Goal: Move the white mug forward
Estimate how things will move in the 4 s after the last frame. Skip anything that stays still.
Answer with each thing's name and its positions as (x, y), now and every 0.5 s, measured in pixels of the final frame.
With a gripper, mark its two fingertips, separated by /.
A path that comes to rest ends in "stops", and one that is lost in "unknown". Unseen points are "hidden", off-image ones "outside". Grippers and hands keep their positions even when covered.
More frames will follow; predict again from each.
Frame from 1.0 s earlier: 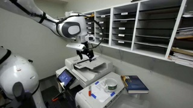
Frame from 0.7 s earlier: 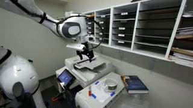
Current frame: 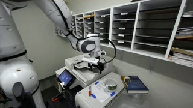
white mug with green band: (111, 85) (111, 85) (111, 85) (112, 87) (110, 88) (104, 87) (99, 88) (99, 92) (99, 93)
gripper: (101, 73)/(92, 71) (109, 80)/(101, 78) (110, 83)/(105, 82) (107, 83)/(106, 83) (107, 83)/(106, 82) (100, 81)/(99, 80) (94, 84)/(94, 84) (94, 87)/(93, 86) (96, 88)/(95, 88)

